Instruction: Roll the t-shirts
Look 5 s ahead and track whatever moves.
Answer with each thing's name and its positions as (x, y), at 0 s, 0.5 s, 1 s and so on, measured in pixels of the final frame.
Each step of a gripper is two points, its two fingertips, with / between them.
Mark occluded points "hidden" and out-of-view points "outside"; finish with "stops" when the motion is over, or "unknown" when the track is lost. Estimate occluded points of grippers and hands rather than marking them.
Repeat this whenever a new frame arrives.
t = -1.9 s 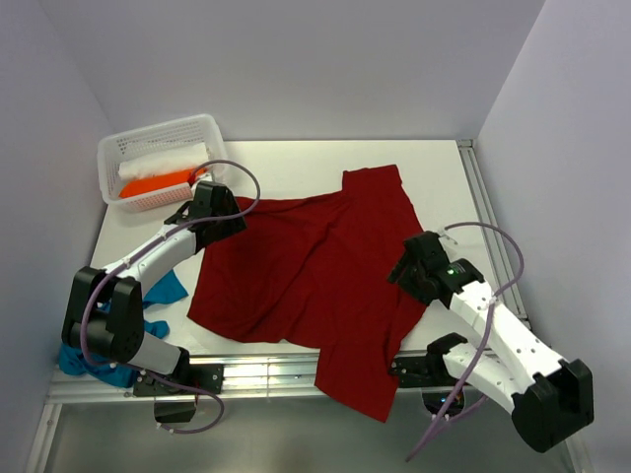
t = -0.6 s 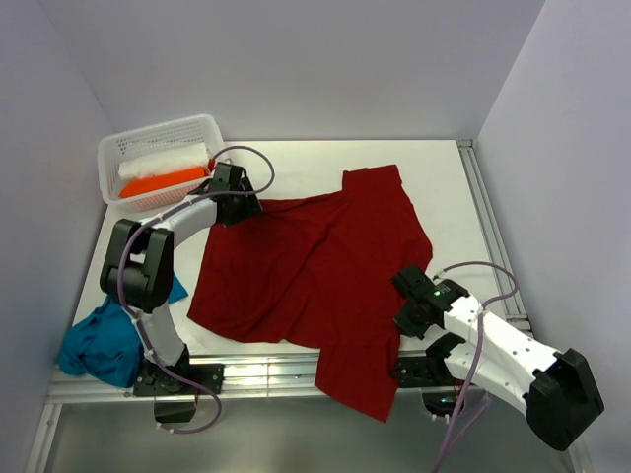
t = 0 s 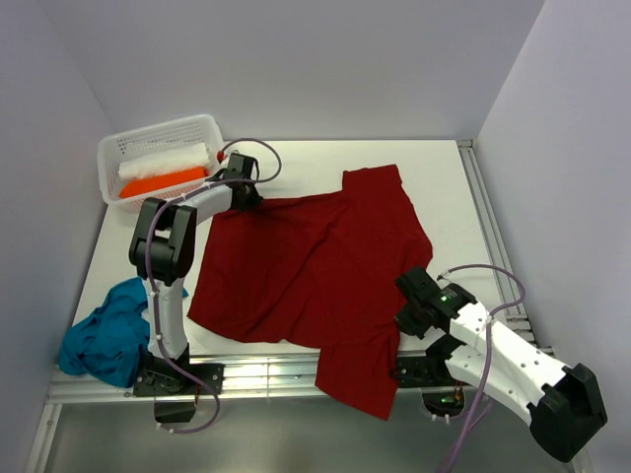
robot's left gripper: (253, 205)/(257, 203) (247, 179)/(256, 175) (239, 174)/(256, 170) (238, 204)/(257, 200) (208, 237)/(235, 225) (208, 282)/(228, 268) (202, 300)/(215, 284) (202, 306)/(214, 293) (203, 310)/(212, 300) (208, 305)/(208, 305) (205, 300)/(205, 300)
robot's right gripper: (399, 327)/(399, 327) (399, 327)/(399, 327) (396, 314)/(401, 318) (384, 278)/(403, 290) (383, 272)/(404, 281) (363, 277)/(381, 282) (353, 277)/(370, 280) stops

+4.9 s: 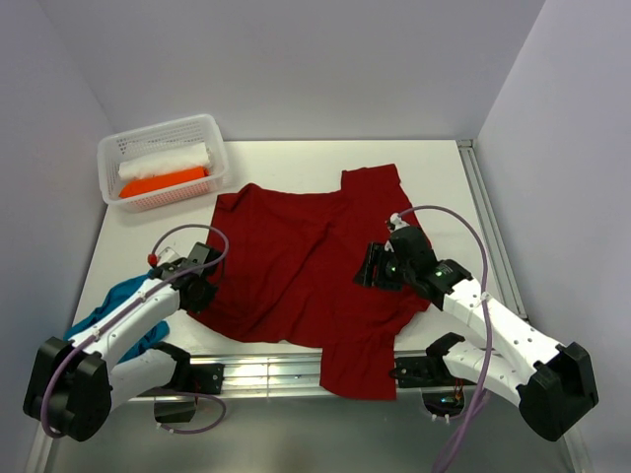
dark red t-shirt: (320, 270) (321, 269) (321, 269) (321, 269) (321, 269) (321, 269) (321, 268) (320, 265) (318, 261) (317, 255) (317, 252)
robot's left gripper: (205, 301)/(205, 301) (202, 296)/(202, 296) (188, 285)/(188, 285) (185, 292)/(185, 292) (184, 292)/(184, 292) (182, 293)/(182, 293) (182, 293)/(182, 293) (180, 292)/(180, 292) (167, 285)/(167, 285) (165, 285)/(165, 285) (172, 287)/(172, 287)
robot's right gripper: (354, 279)/(371, 282) (355, 286)/(373, 288) (348, 314)/(369, 314) (356, 355)/(377, 352) (369, 381)/(390, 381) (380, 390)/(400, 390) (387, 392)/(387, 392) (384, 370)/(384, 370) (387, 342)/(387, 342) (381, 296)/(381, 296) (393, 274)/(393, 274)

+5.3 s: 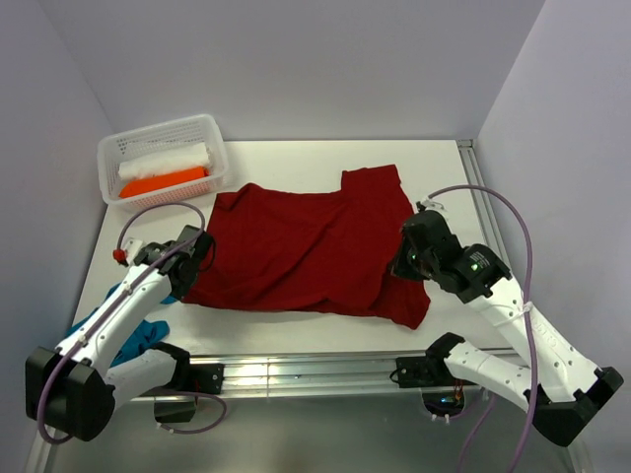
robot's left gripper: (175, 286)/(175, 286) (173, 277)/(173, 277) (177, 264)/(177, 264) (176, 254)/(176, 254) (183, 244)/(183, 244) (188, 239)/(188, 239) (188, 241)/(188, 241) (184, 248)/(184, 248) (190, 244)/(190, 244) (192, 240)/(198, 231) (184, 231)/(196, 215)
robot's right gripper: (391, 265)/(391, 265) (398, 249)/(398, 249) (393, 240)/(393, 240) (388, 232)/(388, 232) (387, 220)/(387, 220) (394, 217)/(394, 217) (400, 224)/(400, 224) (407, 236)/(407, 236) (403, 238)/(403, 238) (403, 220)/(403, 220) (384, 194)/(407, 207)

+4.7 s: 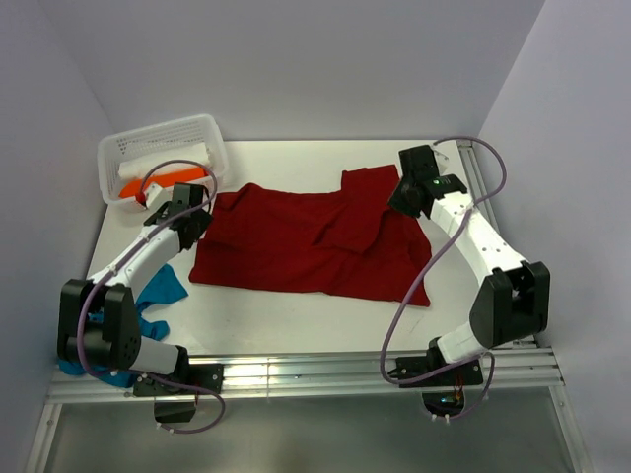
dark red t-shirt: (319, 239) (319, 239) (319, 239) (319, 239) (332, 243) (339, 245) stops
robot's left gripper: (190, 237)/(201, 221) (183, 245)/(196, 229) (186, 267)/(198, 252) (184, 270)/(195, 255) (184, 270)/(195, 256) (203, 280)/(214, 267) (213, 290)/(226, 277) (225, 298)/(237, 289) (225, 293)/(225, 293) (219, 295)/(224, 291) (203, 270)/(231, 251)
robot's right gripper: (393, 205)/(401, 209) (393, 227)/(415, 241) (401, 276)/(418, 296) (401, 292)/(411, 306) (420, 291)/(420, 291) (440, 290)/(440, 290) (436, 287)/(436, 287) (436, 286)/(436, 286) (440, 286)/(440, 286) (444, 280)/(450, 289) (432, 258)/(439, 267)

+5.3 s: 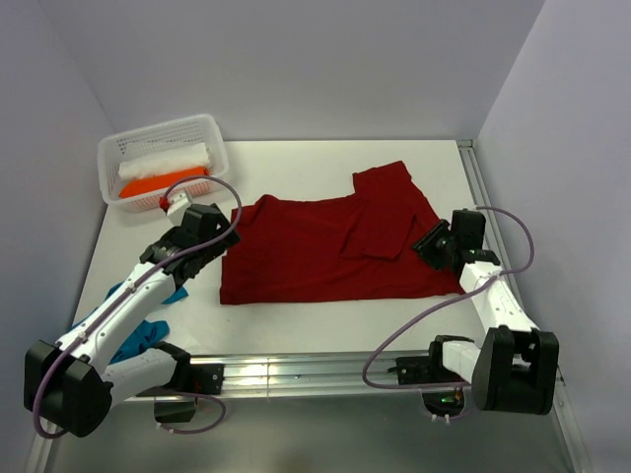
robot's left gripper: (204, 253)/(232, 234) (201, 247)/(230, 228) (203, 247)/(231, 229) (203, 248)/(232, 230) (204, 248)/(233, 230) (217, 230)/(247, 219) (237, 215)/(257, 213) (246, 211)/(257, 212) (244, 214)/(244, 214) (240, 200)/(240, 200) (236, 198)/(236, 198)
robot's right gripper: (411, 246)/(417, 254) (393, 247)/(400, 253) (390, 251)/(390, 251) (375, 227)/(375, 227) (357, 207)/(365, 212) (370, 219)/(373, 221) (371, 220)/(373, 222) (368, 223)/(370, 224) (368, 223)/(370, 224) (371, 222)/(374, 224) (385, 175)/(394, 182)

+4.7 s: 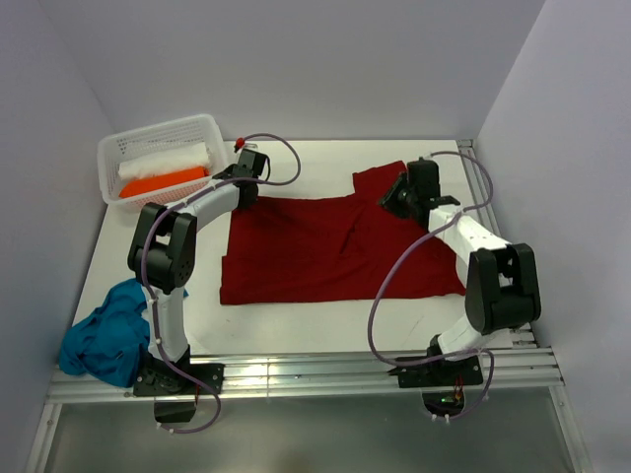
dark red t-shirt: (341, 244) (341, 244) (341, 244) (341, 244) (341, 244) (341, 243) (339, 237) stops
robot's right gripper: (379, 202)/(385, 206) (388, 163)/(400, 173) (402, 161)/(411, 169) (408, 169)/(420, 179) (399, 171)/(407, 178) (404, 177)/(404, 177) (421, 176)/(421, 176) (419, 164)/(419, 164) (422, 166)/(422, 166) (422, 177)/(422, 177) (429, 172)/(429, 172)

